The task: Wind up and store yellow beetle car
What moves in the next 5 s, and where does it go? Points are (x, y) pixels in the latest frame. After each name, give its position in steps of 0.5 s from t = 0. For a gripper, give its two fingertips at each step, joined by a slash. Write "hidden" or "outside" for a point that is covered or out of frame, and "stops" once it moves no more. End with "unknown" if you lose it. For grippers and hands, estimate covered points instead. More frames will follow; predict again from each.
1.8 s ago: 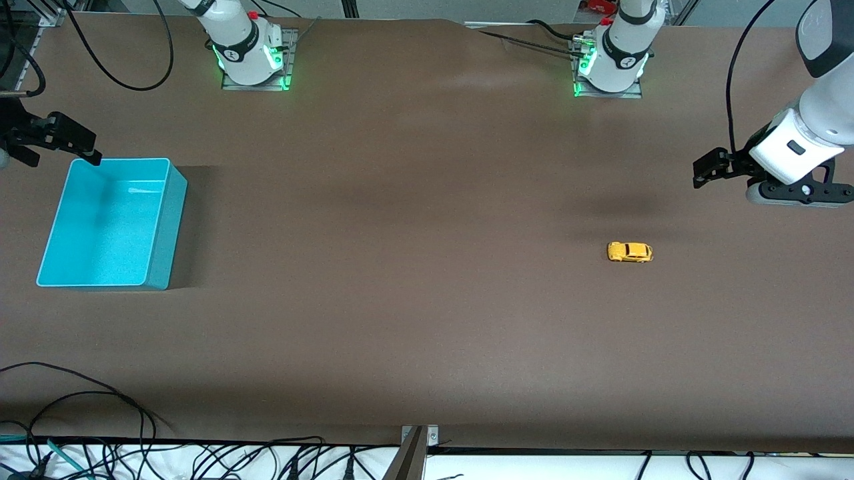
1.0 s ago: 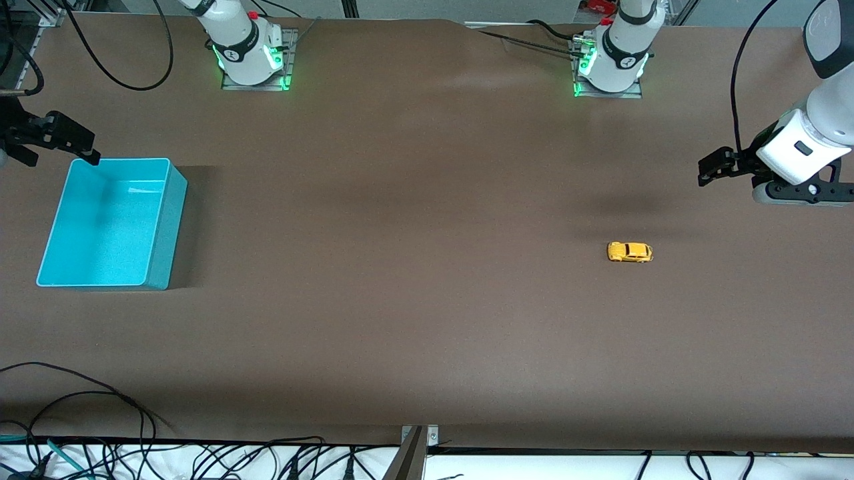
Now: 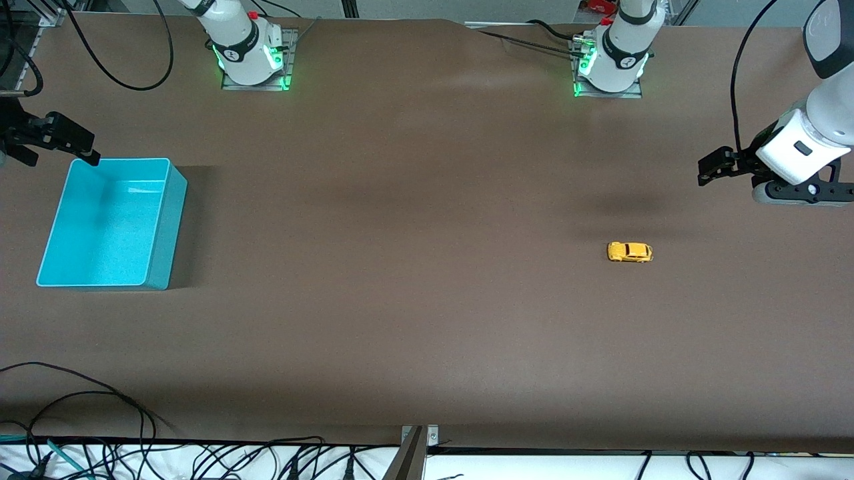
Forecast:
robot's left gripper: (702, 180)/(751, 183) (702, 180)/(751, 182) (701, 179)/(750, 181) (700, 178)/(748, 180) (699, 178)/(748, 180) (698, 179)/(746, 179) (686, 208)/(721, 185) (663, 248)/(676, 211) (651, 256)/(656, 221) (633, 270)/(634, 236) (635, 270)/(634, 237)

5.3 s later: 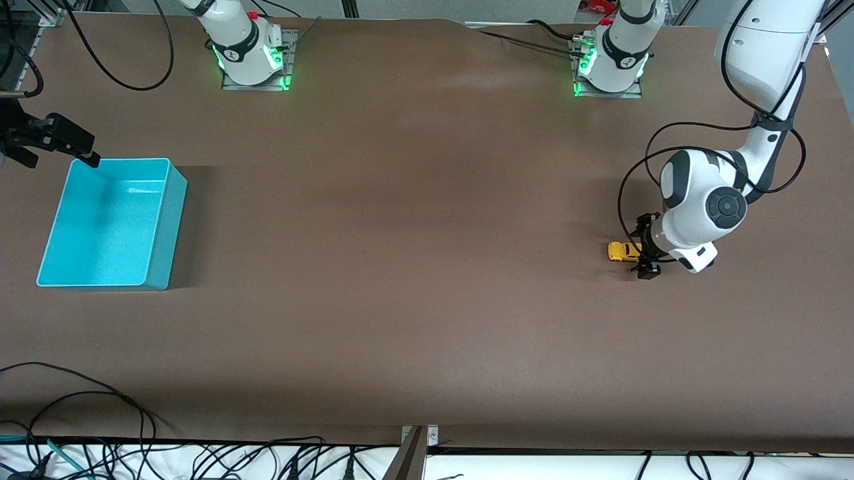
yellow toy beetle car: (630, 252) (629, 252) (615, 252) (596, 251) (614, 253) (646, 256) (655, 256) (650, 256) (560, 250) (397, 241) (253, 234)
robot's left gripper: (633, 269)/(632, 237) (630, 260)/(630, 244) (614, 260)/(613, 245) (590, 258)/(590, 242) (615, 261)/(614, 246) (648, 263)/(647, 248) (657, 264)/(656, 248) (656, 266)/(656, 245) (658, 274)/(659, 241) (653, 278)/(655, 246) (643, 278)/(653, 246)

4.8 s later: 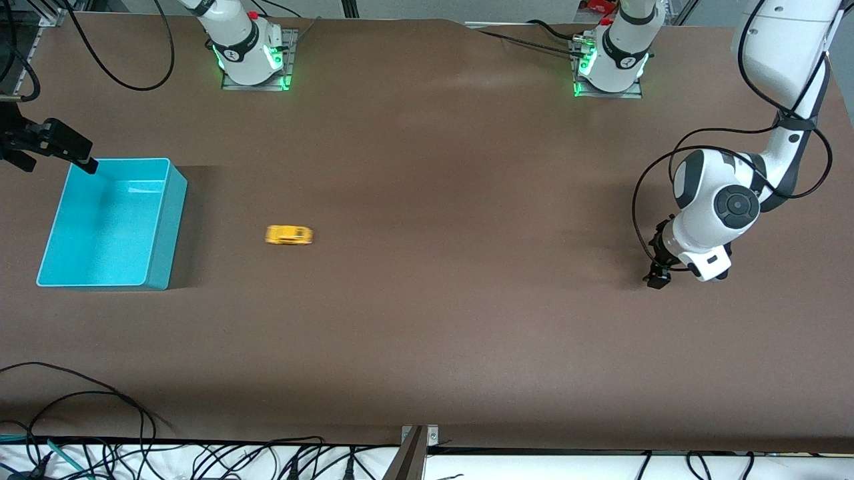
yellow toy beetle car: (288, 235) (208, 233) stops
robot's left gripper: (646, 279)/(651, 246) (646, 283)/(666, 253) (656, 272)/(692, 252) (670, 243)/(717, 239) (681, 238)/(727, 235) (683, 239)/(729, 235) (682, 239)/(729, 235) (682, 238)/(728, 235) (683, 237)/(730, 236) (678, 236)/(724, 235) (676, 235)/(723, 234)
robot's right gripper: (36, 167)/(92, 168) (38, 168)/(94, 169) (61, 177)/(117, 175) (93, 192)/(142, 199) (134, 200)/(170, 225) (173, 205)/(189, 239) (187, 213)/(194, 247) (198, 219)/(199, 253) (200, 218)/(198, 252) (205, 215)/(203, 247) (209, 222)/(208, 241)

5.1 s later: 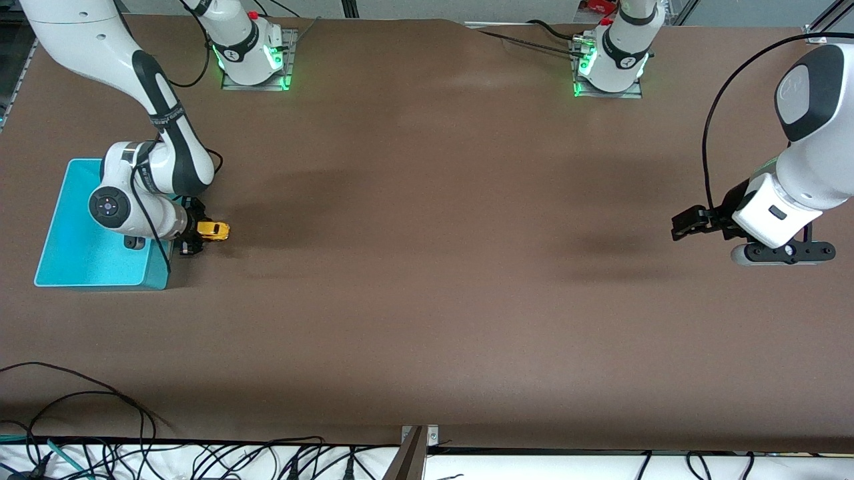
yellow toy beetle car: (208, 231) (198, 230) (189, 230) (168, 223) (136, 210) (122, 201) (128, 201) (133, 203) (137, 207) stops
robot's right gripper: (209, 222)/(208, 241) (207, 225)/(206, 241) (191, 224)/(192, 241) (164, 219)/(173, 235) (125, 210)/(140, 222) (113, 201)/(129, 211) (124, 201)/(139, 211) (129, 202)/(144, 212) (118, 201)/(144, 218) (76, 194)/(110, 217) (30, 187)/(71, 210)

